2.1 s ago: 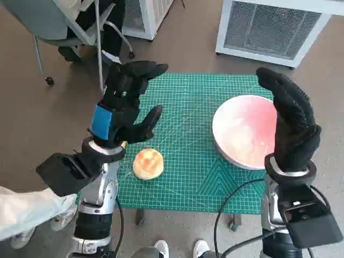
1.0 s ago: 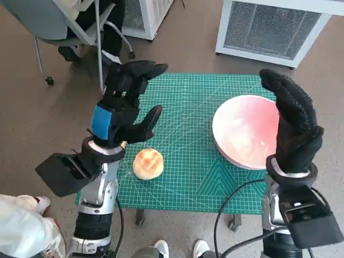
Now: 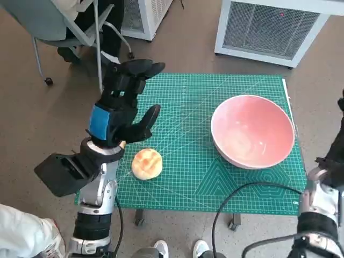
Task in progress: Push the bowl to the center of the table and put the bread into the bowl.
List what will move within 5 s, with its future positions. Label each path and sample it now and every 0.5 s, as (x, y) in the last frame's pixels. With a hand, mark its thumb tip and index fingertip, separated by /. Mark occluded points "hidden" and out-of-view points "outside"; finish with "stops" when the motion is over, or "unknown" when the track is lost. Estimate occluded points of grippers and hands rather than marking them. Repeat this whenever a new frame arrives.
pink bowl: (254, 132) (254, 132) (254, 132) (248, 128) (229, 128) (215, 128) (206, 127) stops
left: (158, 106)/(163, 66) (154, 107)/(158, 66) (150, 107)/(154, 66) (144, 109)/(147, 67) (133, 109)/(134, 67) (125, 110)/(121, 69) (116, 110)/(104, 73) (105, 126)/(94, 91) (114, 135)/(106, 101) (121, 141)/(112, 107) (125, 147)/(118, 117)
right: (343, 129)/(343, 94) (340, 123)/(328, 102) (335, 116)/(313, 111) (310, 107)/(290, 104) (290, 98)/(269, 96) (276, 91)/(256, 89) (273, 81)/(249, 77) (301, 57)/(266, 37) (297, 81)/(255, 55) (293, 85)/(250, 63) (291, 84)/(248, 62)

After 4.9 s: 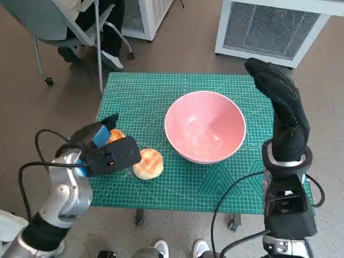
oblong golden striped bread: (110, 150) (110, 150) (110, 149) (110, 139) (120, 108) (143, 78) (167, 97) (191, 117) (209, 132) stops
left: (126, 146)/(117, 116) (124, 151)/(119, 124) (122, 149)/(120, 124) (121, 142)/(123, 118) (132, 119)/(135, 90) (154, 93)/(162, 62) (169, 109)/(184, 80) (184, 124)/(207, 98) (191, 137)/(221, 112) (170, 139)/(195, 107) (149, 141)/(170, 102)
right: (291, 84)/(248, 62) (288, 83)/(245, 62) (286, 83)/(243, 63) (285, 85)/(242, 65) (287, 88)/(244, 67) (292, 91)/(249, 69) (296, 92)/(254, 70) (300, 94)/(258, 71) (303, 96)/(262, 73) stops

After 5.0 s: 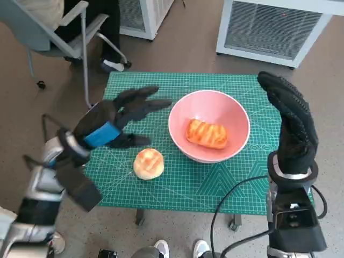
round pale bun: (148, 164) (148, 164) (148, 164) (149, 162) (148, 159) (148, 150) (182, 125) (210, 107) (214, 115) stops
left: (149, 141)/(170, 102) (144, 155)/(166, 120) (140, 169)/(162, 138) (142, 174)/(164, 148) (143, 173)/(163, 148) (143, 165)/(163, 141) (173, 140)/(199, 117) (199, 122)/(230, 101) (204, 129)/(238, 107) (207, 123)/(238, 94) (204, 104)/(222, 50)
right: (302, 98)/(261, 75) (301, 98)/(260, 75) (301, 97)/(260, 75) (300, 98)/(259, 75) (301, 98)/(260, 75) (302, 98)/(261, 75) (300, 98)/(259, 75) (298, 98)/(257, 75) (301, 98)/(260, 75) (304, 98)/(262, 75) (313, 92)/(270, 66)

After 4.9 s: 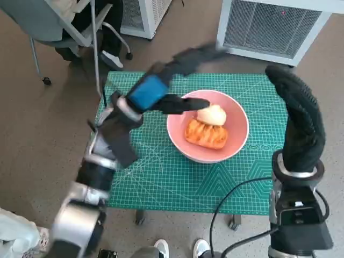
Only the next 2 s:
left: (207, 104)/(226, 51) (191, 103)/(205, 46) (174, 103)/(185, 41) (170, 103)/(178, 39) (170, 104)/(174, 38)
right: (311, 95)/(269, 69) (320, 83)/(275, 54) (330, 71)/(280, 40) (331, 69)/(280, 37) (329, 69)/(278, 38)

